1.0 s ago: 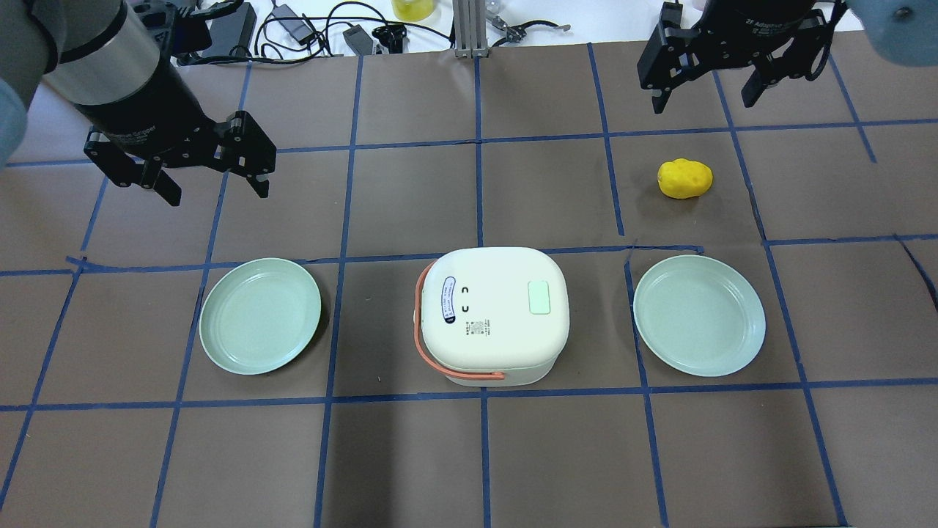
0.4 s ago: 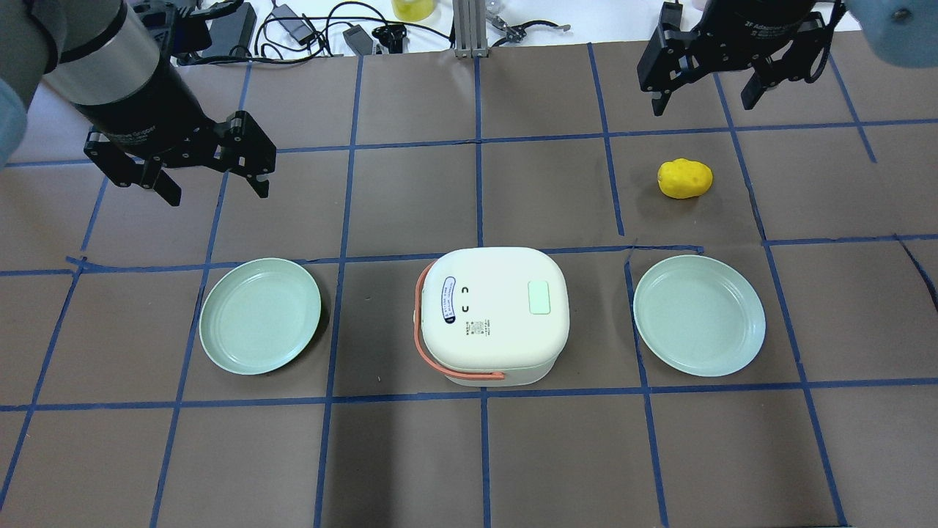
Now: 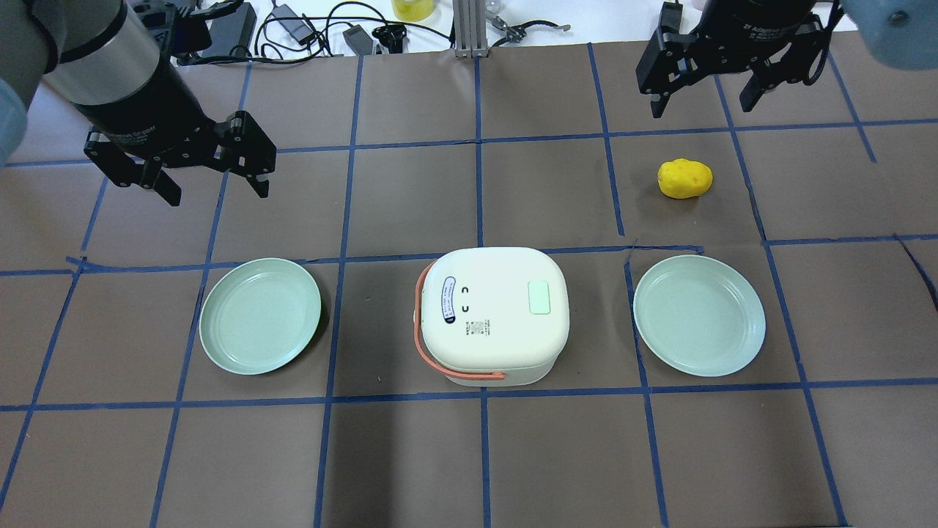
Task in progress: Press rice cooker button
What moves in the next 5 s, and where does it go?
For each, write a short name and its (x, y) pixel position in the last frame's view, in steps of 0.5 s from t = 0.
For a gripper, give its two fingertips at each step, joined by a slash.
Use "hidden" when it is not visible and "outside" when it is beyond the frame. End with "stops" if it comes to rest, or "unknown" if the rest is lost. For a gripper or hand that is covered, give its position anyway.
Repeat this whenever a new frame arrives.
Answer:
white rice cooker lid: (494, 309) (494, 309) (494, 309) (494, 309) (494, 309) (494, 309) (494, 309) (494, 309) (494, 309) (495, 307) (479, 289)
robot's right gripper: (659, 110)/(741, 105) (658, 111)/(741, 105) (657, 112)/(738, 107) (646, 141)/(695, 138) (610, 207)/(610, 207) (576, 265)/(576, 265) (549, 293)/(549, 293) (543, 297)/(543, 297) (542, 296)/(542, 296) (544, 284)/(547, 284) (553, 201)/(616, 201)

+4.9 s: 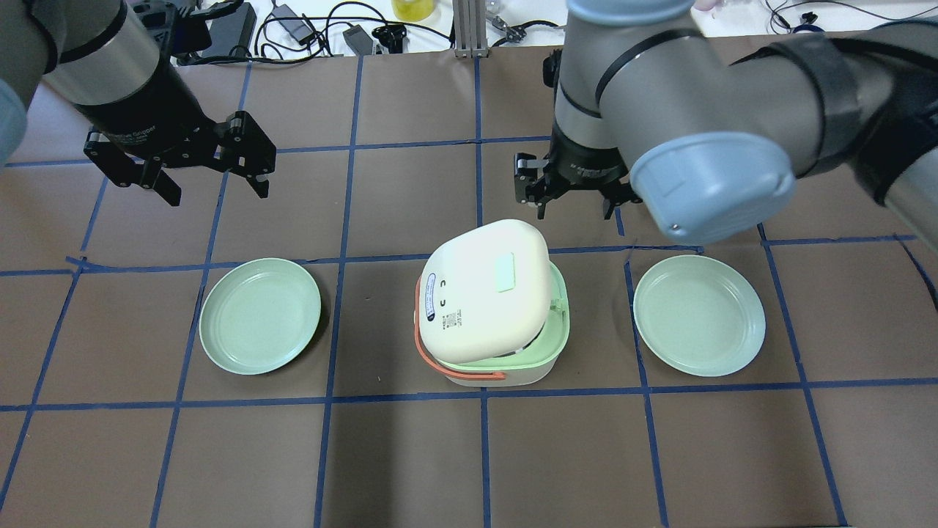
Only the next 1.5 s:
white rice cooker lid: (485, 290) (429, 281) stops
robot's right gripper: (547, 212)/(602, 213) (622, 128)/(702, 127) (644, 108)/(725, 110) (644, 111)/(726, 112)

